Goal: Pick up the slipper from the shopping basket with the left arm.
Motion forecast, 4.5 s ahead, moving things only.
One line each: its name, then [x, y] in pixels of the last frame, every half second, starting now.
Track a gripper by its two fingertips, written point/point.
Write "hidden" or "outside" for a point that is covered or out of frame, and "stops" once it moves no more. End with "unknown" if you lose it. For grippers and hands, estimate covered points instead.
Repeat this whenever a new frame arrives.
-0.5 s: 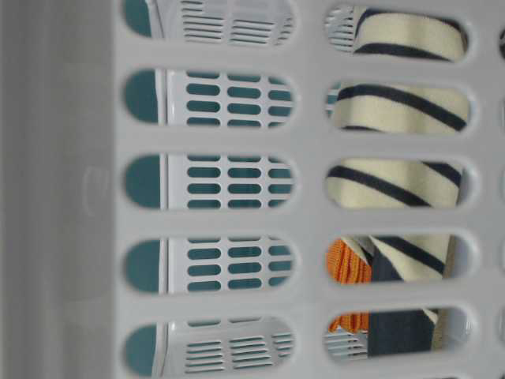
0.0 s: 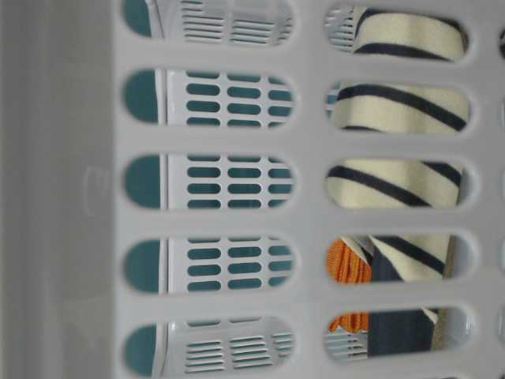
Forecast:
cream and navy striped slipper: [401, 189] [401, 189] [401, 189] [360, 194] [259, 204] [158, 215] [88, 223] [85, 221] [104, 215] [106, 215]
black robot gripper: outside outside outside [282, 138]/[276, 150] [194, 147]/[191, 159] [106, 156]/[105, 168] [44, 162]/[44, 174] [39, 160]/[39, 172] [56, 158]/[56, 170] [59, 158]/[59, 170]

